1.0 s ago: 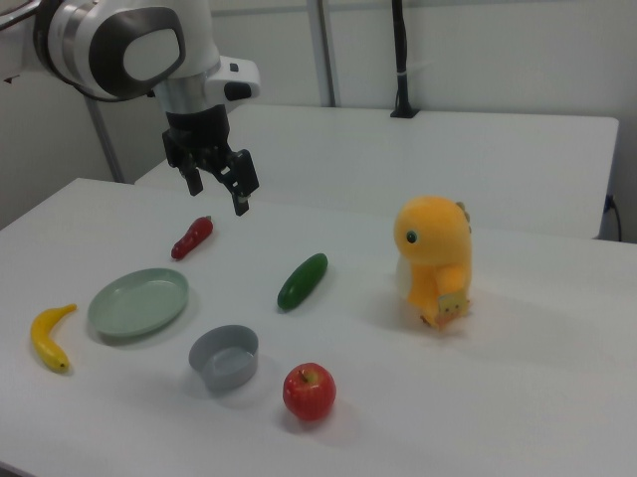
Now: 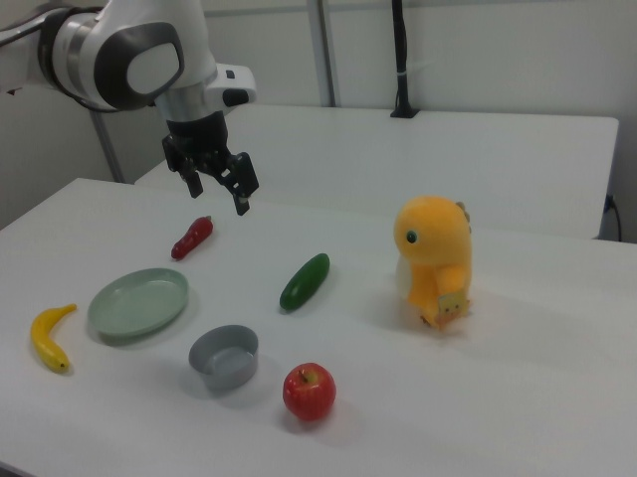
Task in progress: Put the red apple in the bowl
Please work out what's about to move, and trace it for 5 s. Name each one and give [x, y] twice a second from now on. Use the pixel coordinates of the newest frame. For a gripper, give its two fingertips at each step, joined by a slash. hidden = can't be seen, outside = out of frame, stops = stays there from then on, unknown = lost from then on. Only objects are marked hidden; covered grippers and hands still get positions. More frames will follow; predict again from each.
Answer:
red apple: [310, 392] [310, 392] [310, 392] [310, 392] [311, 393] [312, 394] [314, 395] [319, 398] [326, 359] [279, 304] [246, 316]
gripper: [243, 212]/[201, 197] [247, 221]/[204, 207] [265, 260]/[222, 250] [302, 319]/[259, 306] [329, 358]/[287, 345] [332, 379]/[288, 367] [334, 401]/[292, 391] [333, 403]/[298, 395] [341, 367]/[306, 362] [299, 305]/[264, 302] [239, 315]/[204, 314]

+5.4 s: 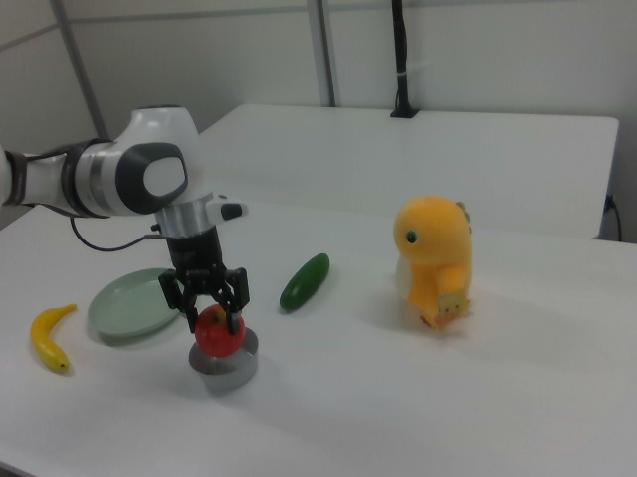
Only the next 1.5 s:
red apple: [220, 331] [219, 339] [218, 348] [217, 353]
gripper: [235, 331]/[200, 331] [245, 328]/[200, 328] [253, 277]/[208, 278] [239, 219]/[198, 207]

